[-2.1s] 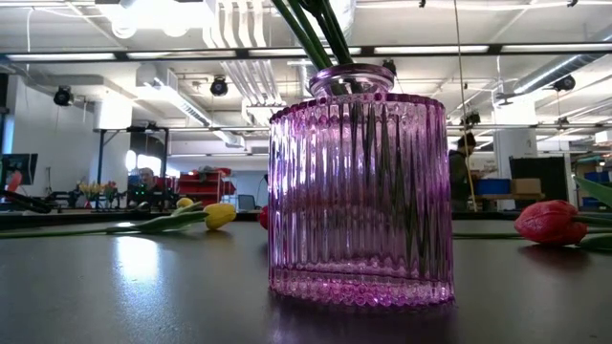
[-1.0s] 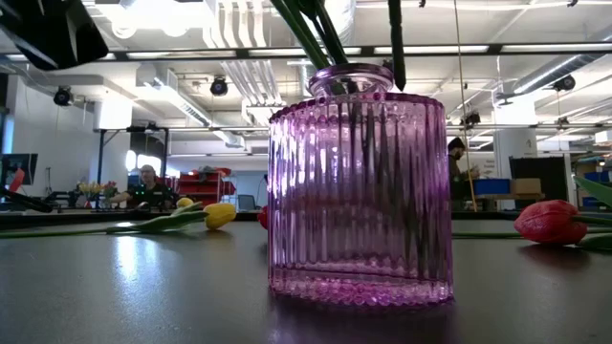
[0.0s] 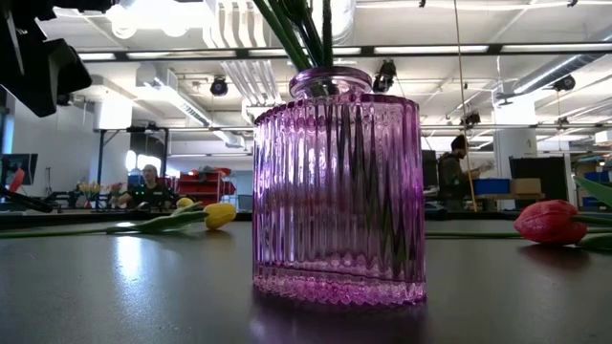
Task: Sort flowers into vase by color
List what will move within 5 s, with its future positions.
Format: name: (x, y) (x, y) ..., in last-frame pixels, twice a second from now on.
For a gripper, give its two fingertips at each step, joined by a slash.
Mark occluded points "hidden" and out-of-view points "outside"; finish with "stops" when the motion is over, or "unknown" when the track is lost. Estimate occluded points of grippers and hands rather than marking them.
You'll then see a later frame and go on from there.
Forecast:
green flower stem: (327, 36) (334, 63) (341, 89) (347, 115) (348, 129) stops
yellow tulip: (153, 224) (153, 224) (153, 224) (153, 224) (153, 224) (153, 224) (152, 222) (154, 207) (161, 190) hidden hidden
left gripper: (42, 116)/(90, 83) (28, 120)/(76, 86) (15, 125)/(61, 88) (14, 128)/(50, 97) (61, 143)/(68, 139) (113, 182)/(121, 178) (153, 214)/(163, 209) (166, 218)/(174, 214) (177, 196)/(184, 192) outside outside

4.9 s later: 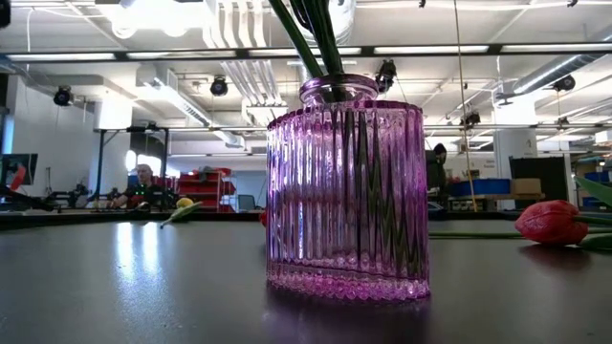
red tulip: (570, 223) (570, 223) (570, 223) (570, 223) (570, 223) (570, 223) (570, 223) (574, 222) (568, 172) hidden hidden
right gripper: outside outside outside outside outside outside outside (604, 193)/(610, 199) (594, 182)/(604, 184) outside outside

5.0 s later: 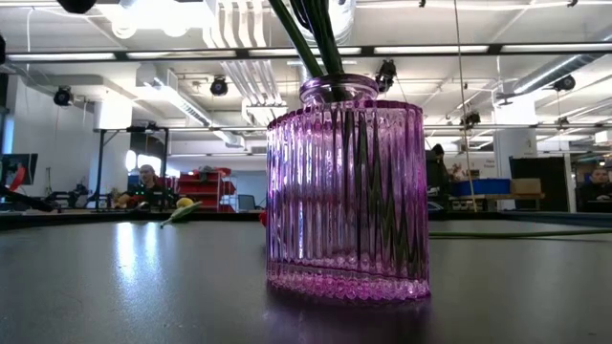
yellow tulip: hidden (214, 50) (185, 53) (158, 55) (132, 57) hidden hidden hidden hidden hidden hidden

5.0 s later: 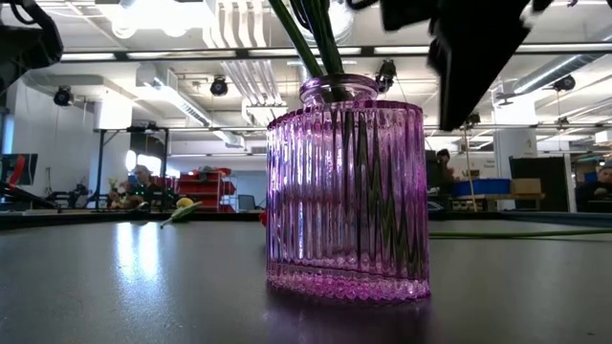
red tulip: (402, 227) (402, 227) (398, 228) (411, 175) (435, 31) hidden hidden hidden hidden hidden hidden
right gripper: (441, 129)/(449, 131) (394, 186)/(405, 191) (384, 229)/(392, 233) (391, 174)/(398, 177) outside outside outside outside outside outside outside

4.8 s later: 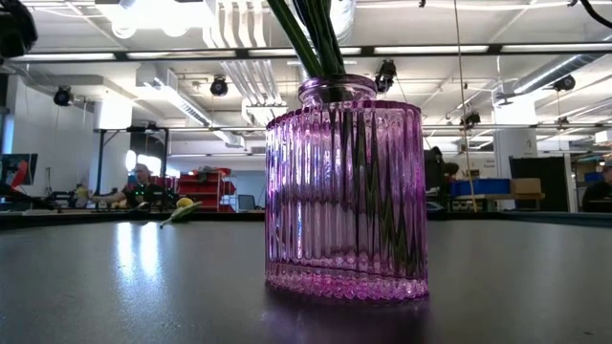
yellow tulip: (182, 210) (182, 210) (182, 210) (182, 210) (182, 210) (182, 210) (182, 210) (182, 210) (182, 210) (187, 194) (192, 143)
left gripper: outside outside outside outside (98, 49)/(100, 32) (113, 92)/(121, 82) (137, 159)/(151, 155) (153, 197)/(175, 196) (167, 212)/(186, 212) (181, 197)/(191, 197) (193, 148)/(199, 147)

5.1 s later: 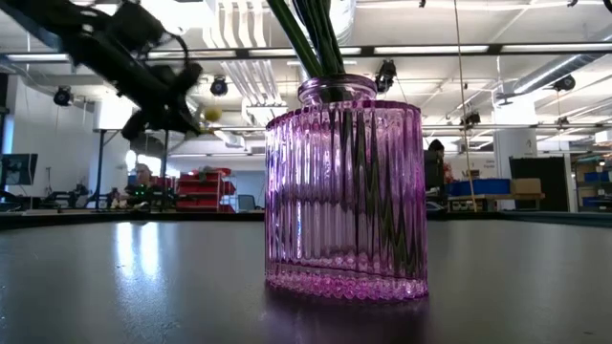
yellow tulip: (192, 126) (158, 40) hidden hidden hidden hidden hidden hidden hidden hidden hidden
left gripper: (195, 133)/(201, 132) (175, 36)/(182, 33) outside outside outside outside outside outside outside outside outside

